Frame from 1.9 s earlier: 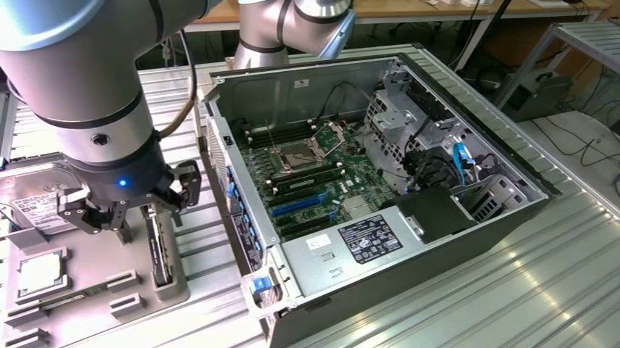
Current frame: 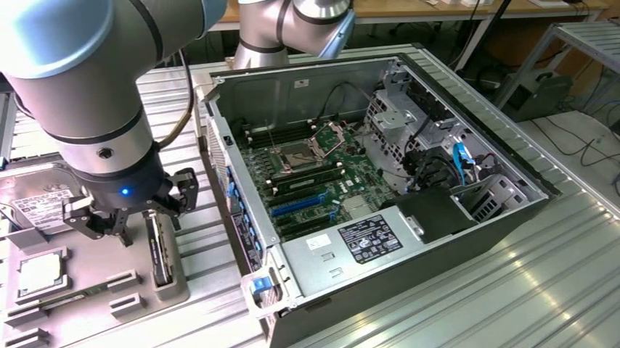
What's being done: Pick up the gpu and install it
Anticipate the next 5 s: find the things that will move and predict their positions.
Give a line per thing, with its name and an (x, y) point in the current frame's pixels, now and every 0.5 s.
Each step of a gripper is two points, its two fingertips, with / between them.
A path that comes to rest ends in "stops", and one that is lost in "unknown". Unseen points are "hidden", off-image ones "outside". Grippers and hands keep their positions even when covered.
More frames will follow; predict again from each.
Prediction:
gripper: (175, 225)/(132, 239) (176, 225)/(133, 239) (175, 228)/(132, 241) (175, 229)/(133, 242) (176, 232)/(134, 244) (176, 232)/(134, 244) (173, 233)/(138, 244) (169, 235)/(143, 243) (169, 235)/(143, 243) (166, 236)/(146, 243) (163, 238)/(149, 242)

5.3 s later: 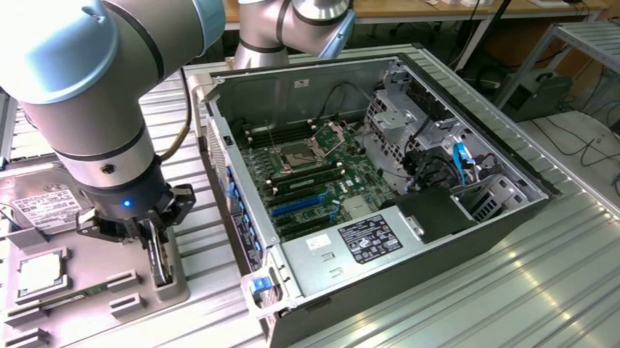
slim graphics card: (157, 248) (156, 247) (155, 246) (155, 245) (154, 243) (152, 239) (149, 235) stops
gripper: (163, 238)/(149, 242) (163, 238)/(150, 242) (163, 237)/(150, 242) (162, 235)/(148, 240) (160, 231)/(146, 235) (159, 227)/(144, 231) (157, 223)/(142, 227) stops

